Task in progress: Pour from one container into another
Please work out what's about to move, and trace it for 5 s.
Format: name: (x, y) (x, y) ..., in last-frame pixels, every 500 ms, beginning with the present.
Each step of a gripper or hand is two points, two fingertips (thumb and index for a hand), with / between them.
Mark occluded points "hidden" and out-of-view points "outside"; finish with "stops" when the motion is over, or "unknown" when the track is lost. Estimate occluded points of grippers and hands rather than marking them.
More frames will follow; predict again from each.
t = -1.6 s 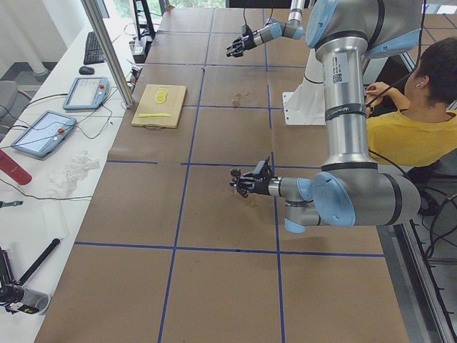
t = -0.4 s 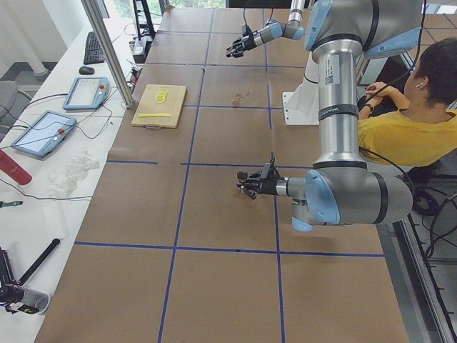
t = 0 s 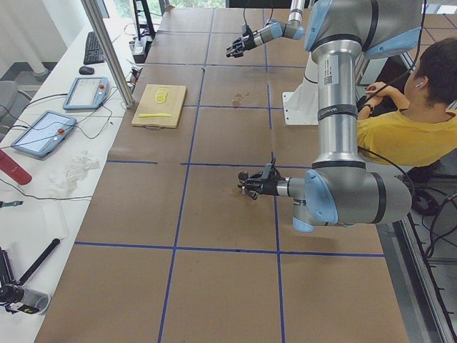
robot's left gripper: (238, 186)/(240, 182) (239, 186)/(241, 182) (239, 188)/(242, 181) (240, 193)/(246, 177) (242, 193)/(249, 178) (249, 194)/(256, 179) (249, 206)/(257, 189) (246, 224)/(254, 205) (239, 237)/(245, 216) (205, 234)/(212, 215) (163, 231)/(176, 214)

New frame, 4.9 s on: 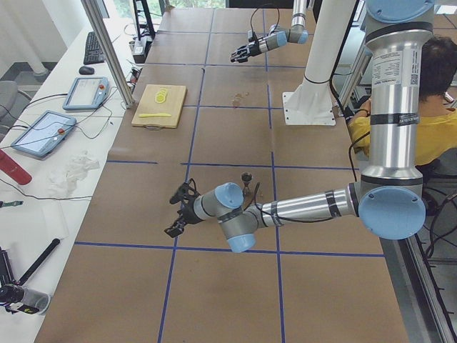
human hand on the left: (371, 101)/(369, 99) (374, 98)/(372, 95) (378, 94)/(374, 91) stops
robot's left gripper: (169, 232)/(181, 214) (150, 234)/(165, 215) (152, 231)/(167, 212) (154, 230)/(168, 211) (156, 231)/(171, 211) (157, 230)/(171, 211) (157, 230)/(171, 210) (157, 230)/(171, 210) (158, 229)/(173, 210) (159, 230)/(173, 210) (162, 232)/(175, 212)
robot's right gripper: (231, 61)/(231, 57) (232, 67)/(232, 62) (233, 68)/(233, 64) (233, 69)/(233, 65) (233, 69)/(233, 65) (234, 70)/(235, 63) (235, 69)/(235, 63) (237, 68)/(237, 62) (239, 61)/(239, 56) (240, 52)/(239, 46) (229, 45)/(229, 38)

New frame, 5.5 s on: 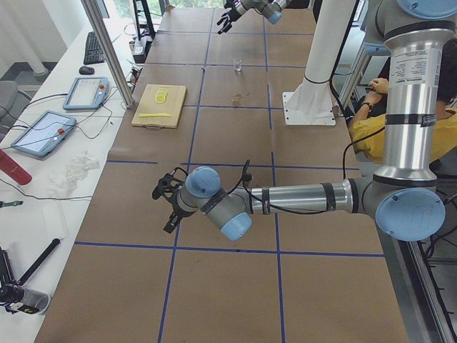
robot's left gripper: (168, 227)/(182, 207) (172, 226)/(186, 206) (176, 232)/(190, 212) (181, 240)/(193, 217) (194, 222)/(203, 198) (193, 229)/(203, 205) (187, 233)/(199, 210) (192, 239)/(203, 216) (198, 242)/(207, 218) (209, 244)/(215, 219) (206, 242)/(213, 217)
robot's right gripper: (219, 36)/(219, 27) (219, 23)/(216, 15) (226, 14)/(223, 7) (231, 11)/(229, 6) stops

